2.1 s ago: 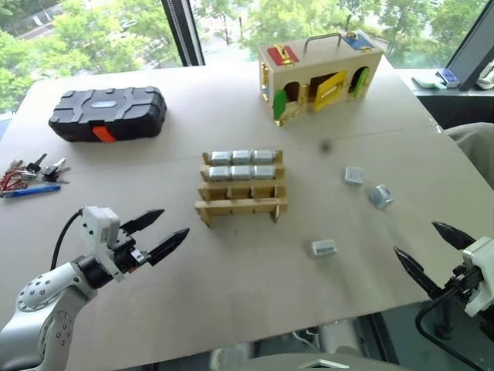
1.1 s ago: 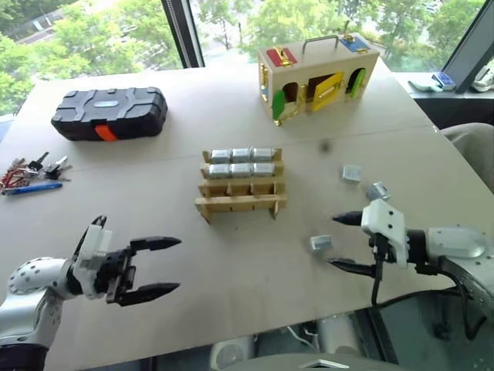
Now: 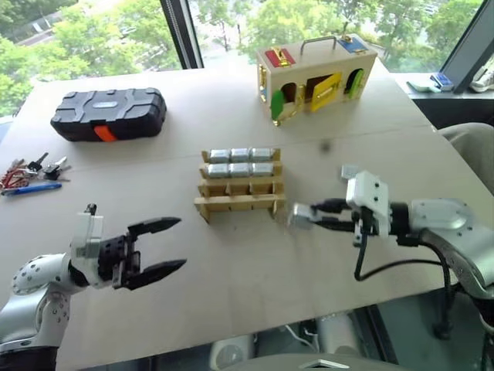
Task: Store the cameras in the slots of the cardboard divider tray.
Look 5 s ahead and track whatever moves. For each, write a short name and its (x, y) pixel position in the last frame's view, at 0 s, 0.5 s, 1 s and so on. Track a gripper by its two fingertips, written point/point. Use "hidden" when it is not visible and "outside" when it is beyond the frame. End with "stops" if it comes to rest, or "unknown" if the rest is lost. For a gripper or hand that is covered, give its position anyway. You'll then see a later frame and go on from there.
small silver camera: (302, 216) (242, 173) (221, 175) (217, 184) (216, 192) (218, 195) (214, 195) stops
small silver camera: (376, 192) hidden hidden hidden (372, 192) hidden (370, 190) (372, 191) (369, 193) (364, 194) (357, 194)
left gripper: (181, 220)/(187, 260) (164, 203)/(182, 227) (156, 202)/(177, 223) (153, 203)/(175, 226) (159, 204)/(180, 230) (191, 203)/(205, 237) (223, 197)/(230, 239) (223, 200)/(228, 243) (215, 203)/(222, 244) (214, 204)/(222, 245) (209, 206)/(219, 246)
right gripper: (310, 206)/(309, 221) (250, 162)/(249, 177) (227, 165)/(227, 180) (223, 176)/(223, 189) (232, 172)/(227, 192) (299, 152)/(278, 188) (392, 186)/(363, 198) (380, 184)/(367, 191) (377, 183)/(368, 189) (371, 185)/(355, 196) (361, 184)/(343, 199)

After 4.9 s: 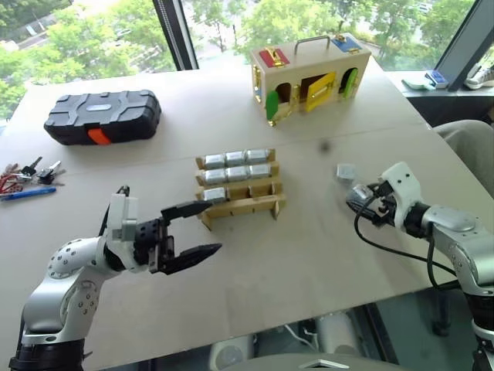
small silver camera: (214, 195) (214, 195) (213, 195) (211, 196) (211, 196) (213, 196) (204, 198) stops
small silver camera: (360, 196) (348, 190) (274, 182) (238, 186) (236, 194) (239, 193) (230, 194) (233, 193) stops
left gripper: (213, 204)/(222, 245) (198, 210)/(210, 248) (168, 215)/(188, 244) (152, 218)/(177, 243) (154, 217)/(178, 245) (186, 213)/(201, 251) (189, 211)/(202, 248) (171, 225)/(188, 262) (178, 221)/(194, 257) (194, 209)/(208, 247) (196, 212)/(210, 250)
right gripper: (366, 186)/(346, 202) (346, 179)/(337, 193) (270, 173)/(266, 189) (235, 177)/(233, 193) (232, 183)/(232, 206) (320, 163)/(304, 191) (285, 149)/(268, 183) (255, 154)/(240, 190) (291, 158)/(271, 186) (357, 161)/(330, 177) (348, 162)/(328, 166)

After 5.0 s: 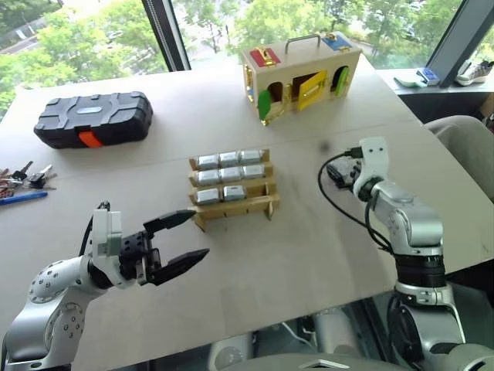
small silver camera: (339, 169) (338, 169) (309, 167) (279, 166) (271, 171) (264, 165) (262, 175) (260, 185) (260, 187) stops
left gripper: (196, 212)/(210, 250) (196, 211)/(210, 249) (230, 190)/(241, 212) (263, 169)/(272, 174) (270, 165)/(279, 167) (265, 157)/(273, 164) (263, 167)/(269, 178) (243, 181)/(251, 191) (199, 191)/(215, 201) (155, 202)/(179, 210) (139, 210)/(166, 218)
right gripper: (348, 162)/(328, 166) (345, 161)/(327, 172) (311, 156)/(300, 176) (278, 152)/(273, 181) (269, 151)/(265, 190) (318, 155)/(304, 201) (348, 161)/(332, 207) (357, 165)/(338, 208) (373, 171)/(348, 207) (388, 176)/(358, 205) (394, 178)/(362, 204)

